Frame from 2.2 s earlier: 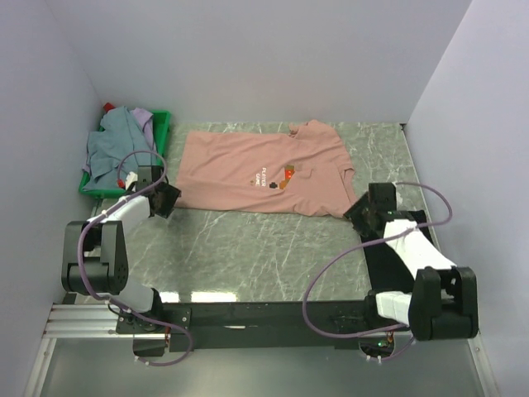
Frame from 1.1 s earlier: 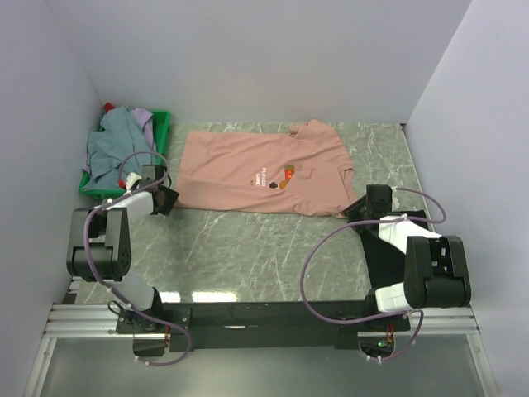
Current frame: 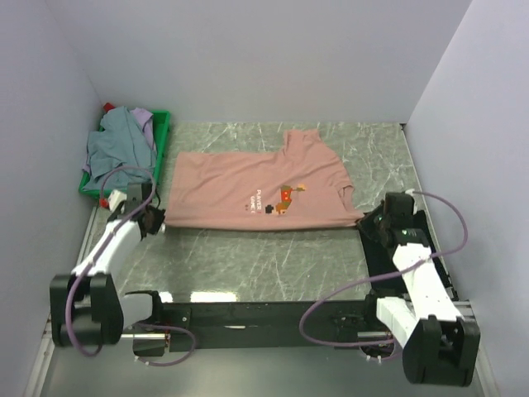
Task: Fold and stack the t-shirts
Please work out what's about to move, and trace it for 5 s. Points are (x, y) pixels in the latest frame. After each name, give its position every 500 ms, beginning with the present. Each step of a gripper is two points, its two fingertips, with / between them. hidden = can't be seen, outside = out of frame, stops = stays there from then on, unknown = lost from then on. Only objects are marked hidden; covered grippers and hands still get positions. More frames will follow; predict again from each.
pink printed t-shirt: (264, 187) (262, 205) stops
robot's left gripper: (160, 221)/(160, 221) (156, 249)/(160, 241) (153, 222)/(161, 209) (174, 223)/(180, 215) (173, 219)/(180, 210) (171, 223)/(177, 216) (172, 222)/(174, 220) stops
robot's right gripper: (358, 222)/(358, 222) (351, 241)/(358, 251) (319, 212)/(330, 217) (275, 224)/(284, 222) (269, 232)/(278, 228) (268, 237)/(276, 232) (270, 238)/(279, 234) (271, 240)/(280, 234) (272, 238)/(279, 234) (274, 235)/(274, 235) (274, 233)/(274, 233)

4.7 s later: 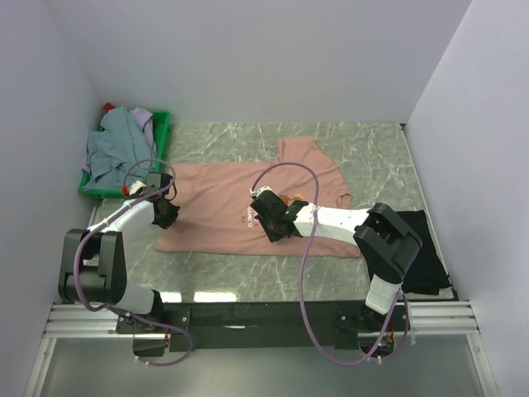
robot's left gripper: (173, 220)/(173, 220) (168, 219)/(173, 212) (172, 220)/(172, 220) (170, 215)/(170, 215) (166, 214)/(166, 214) (164, 215)/(164, 215) (160, 220)/(167, 209) (163, 160)/(173, 149) (173, 161)/(180, 156) (173, 165)/(179, 160) (177, 162)/(177, 161)
robot's right gripper: (274, 234)/(274, 234) (274, 233)/(274, 233) (274, 233)/(274, 233) (276, 233)/(276, 233) (277, 230)/(277, 230) (275, 228)/(275, 228) (269, 227)/(281, 223) (301, 150)/(314, 154) (303, 155)/(314, 160) (309, 153)/(319, 158) (316, 154)/(326, 160)

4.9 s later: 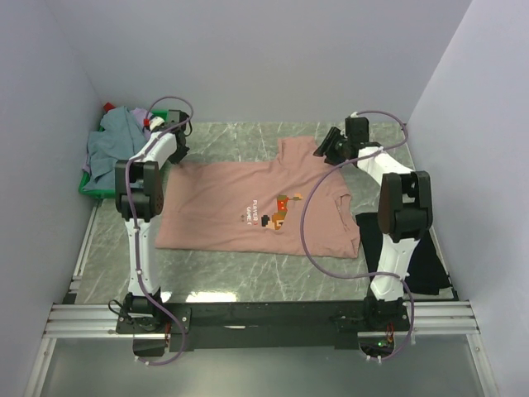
robot's left gripper: (177, 162)/(177, 161) (178, 161)/(178, 161) (172, 158)/(177, 154) (171, 163)/(177, 159) (176, 166)/(180, 163) (179, 164)/(179, 164) (181, 163)/(181, 163) (180, 159)/(180, 159) (171, 155)/(171, 155) (166, 161)/(166, 161) (163, 173)/(163, 173)
robot's right gripper: (315, 154)/(325, 160) (323, 151)/(332, 158) (323, 153)/(333, 160) (322, 156)/(332, 164) (327, 158)/(336, 165) (328, 156)/(337, 163) (327, 160)/(333, 164) (331, 162)/(331, 162) (339, 147)/(339, 147) (342, 164)/(342, 164) (345, 184)/(345, 184)

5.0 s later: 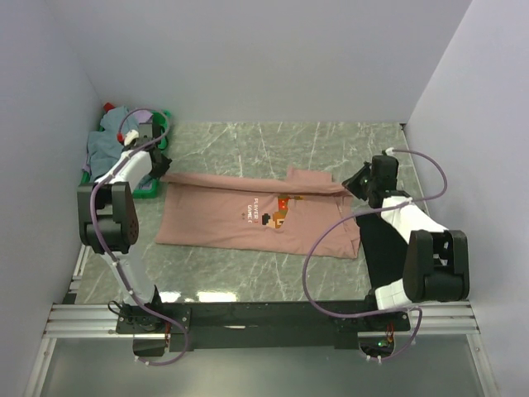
robot's left gripper: (163, 173)/(163, 173) (161, 178)/(161, 178) (161, 199)/(165, 193) (162, 184)/(170, 174) (211, 170)/(220, 163) (226, 173)/(235, 168) (223, 183)/(231, 178) (221, 190)/(229, 185) (221, 190)/(228, 185) (217, 198)/(225, 193) (201, 196)/(209, 190)
robot's right gripper: (345, 183)/(345, 183) (345, 194)/(345, 194) (343, 206)/(345, 207) (342, 172)/(351, 179) (327, 179)/(337, 184) (326, 182)/(331, 184) (325, 176)/(325, 176) (319, 189)/(319, 189) (318, 223)/(318, 223) (326, 229)/(326, 229) (326, 232)/(336, 236)

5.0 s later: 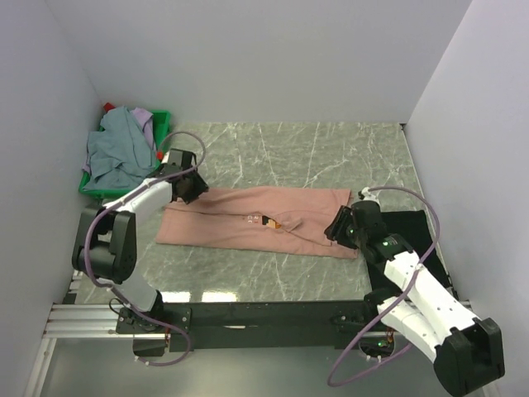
pink printed t-shirt: (260, 220) (260, 220) (260, 220) (260, 220) (260, 220) (260, 220) (260, 220) (262, 219) (268, 220) (275, 222) (275, 223)
robot's left gripper: (199, 196)/(207, 190) (182, 206)/(189, 199) (184, 205)/(190, 198) (183, 203)/(189, 197) (184, 204)/(190, 197) (186, 203)/(193, 197) (209, 222)/(211, 221) (221, 230)/(222, 230) (260, 251)/(261, 250) (266, 242)/(274, 240) (241, 237)/(247, 236)
robot's right gripper: (325, 231)/(336, 235) (304, 220)/(317, 223) (295, 215)/(305, 216) (287, 223)/(287, 223) (272, 233)/(278, 234) (296, 221)/(305, 223) (310, 224)/(321, 229) (302, 210)/(313, 214) (303, 181)/(313, 183) (301, 154)/(314, 157) (317, 188)/(328, 192)

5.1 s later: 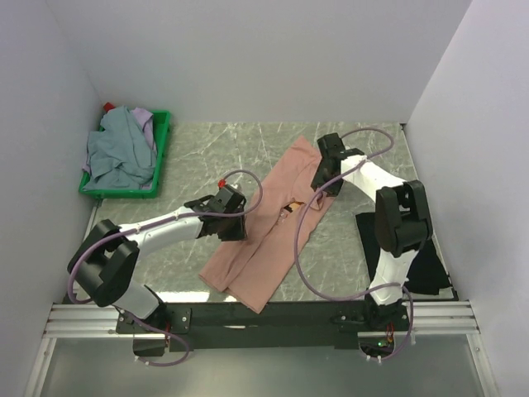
pink printed t-shirt: (274, 223) (276, 219) (280, 215) stops
robot's left gripper: (239, 238)/(246, 238) (243, 241)/(248, 241) (263, 253)/(269, 251) (249, 243)/(261, 239) (243, 265)/(249, 264) (247, 278)/(252, 278) (251, 291)/(257, 291) (253, 294)/(255, 294) (252, 295)/(252, 295) stops
robot's right gripper: (317, 191)/(327, 195) (309, 181)/(319, 184) (287, 165)/(300, 166) (284, 144)/(302, 146) (302, 184)/(319, 187) (281, 200)/(293, 201) (280, 201)/(291, 202) (278, 202)/(288, 203) (274, 207)/(285, 208) (273, 198)/(281, 199) (276, 201)/(278, 201)

